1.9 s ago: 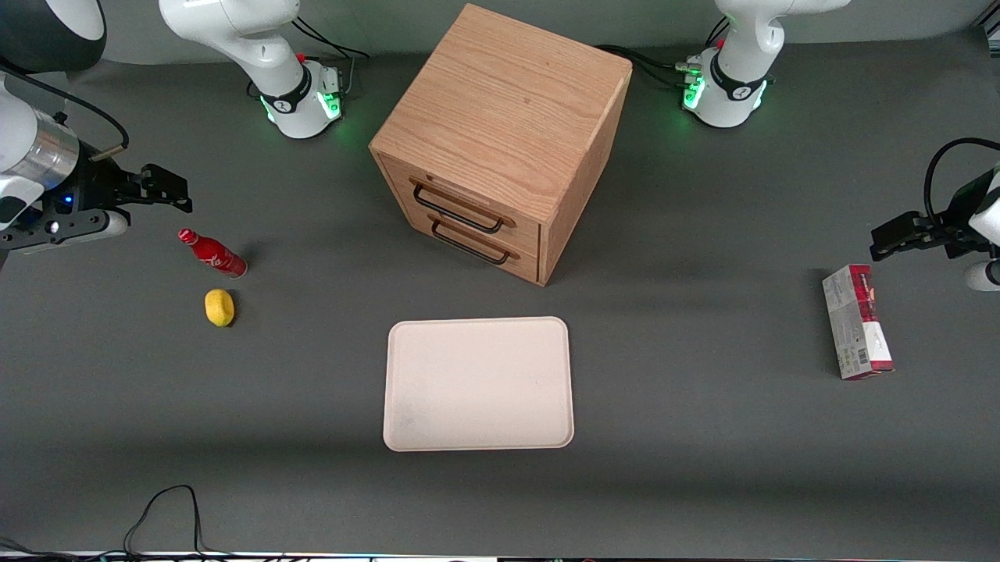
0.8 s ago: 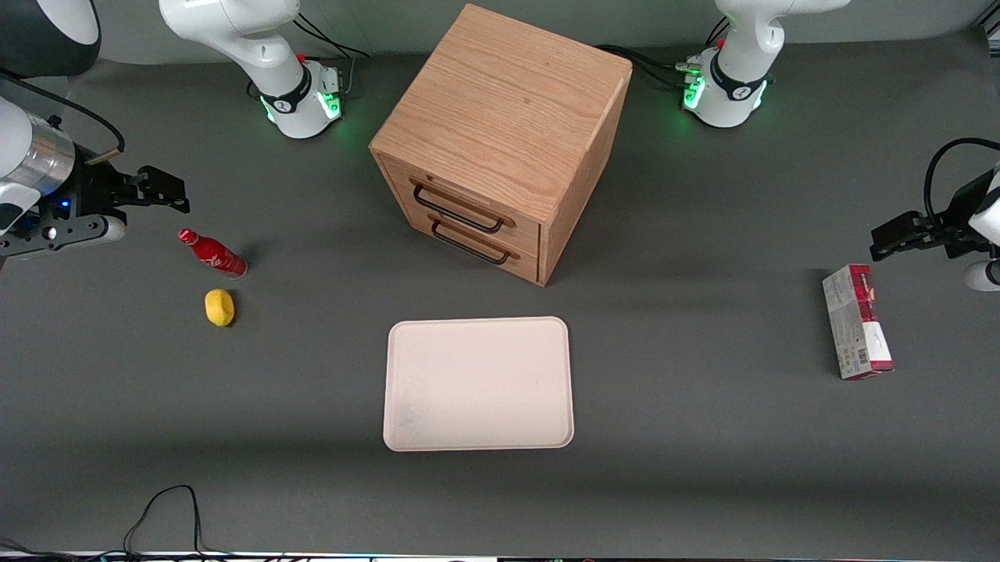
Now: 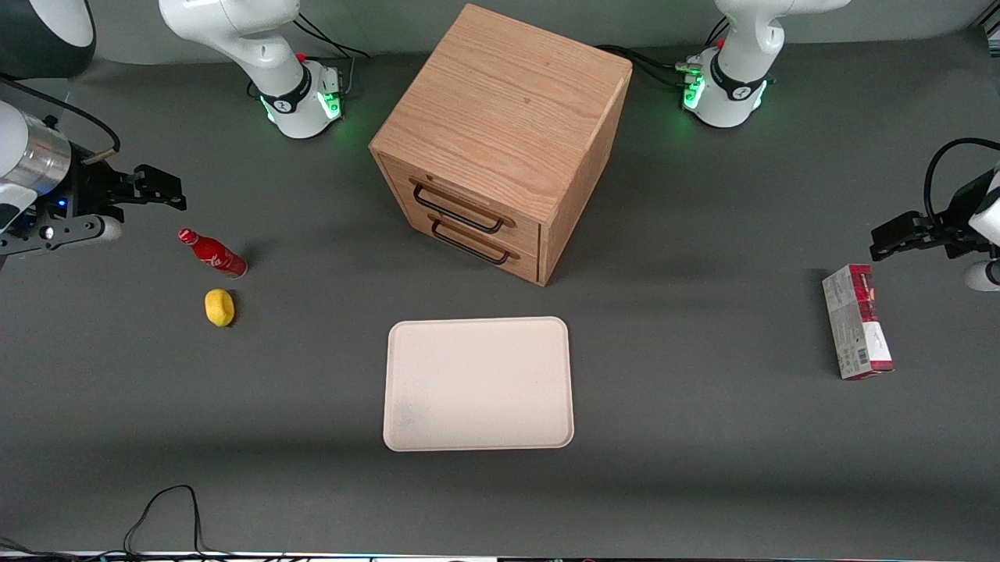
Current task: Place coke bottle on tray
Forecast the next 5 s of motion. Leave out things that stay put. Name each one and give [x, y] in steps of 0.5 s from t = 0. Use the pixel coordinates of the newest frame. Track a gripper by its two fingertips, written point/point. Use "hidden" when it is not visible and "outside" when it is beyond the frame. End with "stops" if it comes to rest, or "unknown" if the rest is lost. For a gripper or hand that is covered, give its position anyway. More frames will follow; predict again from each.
gripper: [125, 217]/[182, 205] [51, 213]/[106, 199] [62, 198]/[116, 184] [112, 219]/[158, 207] [156, 241]/[199, 230] [161, 243]/[203, 232] [162, 242]/[204, 232] [165, 242]/[206, 231] [170, 243]/[205, 234] [186, 242]/[200, 239] [186, 242]/[200, 239]

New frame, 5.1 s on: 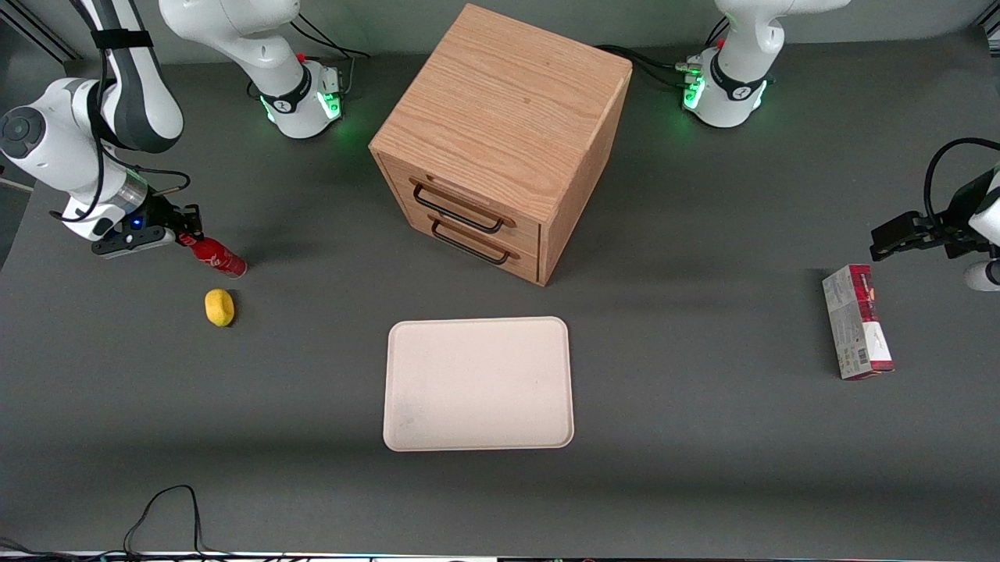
red coke bottle: [216, 254] [188, 242] [152, 228] [137, 236] [200, 258] [327, 343] [366, 380] [400, 411] stops
gripper: [186, 242]/[200, 239] [166, 233]/[181, 229] [106, 209]/[124, 205] [93, 225]/[113, 221] [161, 251]/[180, 249] [294, 336]/[311, 339] [365, 387]/[380, 392] [376, 396]/[390, 401] [372, 396]/[391, 403] [359, 392]/[404, 407] [359, 392]/[404, 407]

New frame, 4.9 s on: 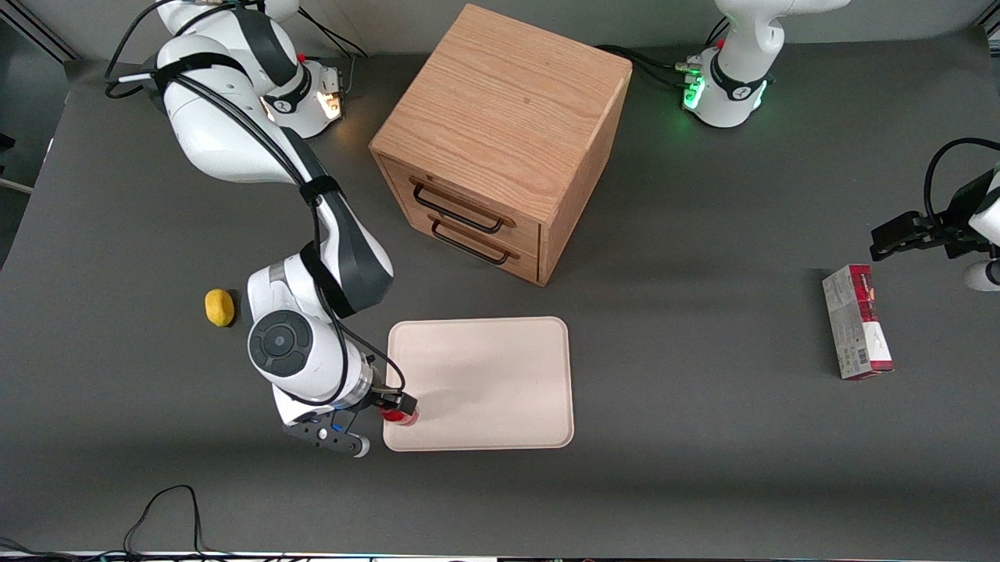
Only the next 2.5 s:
gripper: [359, 392]/[404, 407] [355, 388]/[401, 403] [286, 363]/[337, 369] [187, 288]/[241, 282] [141, 216]/[196, 207] [136, 210]/[191, 200]

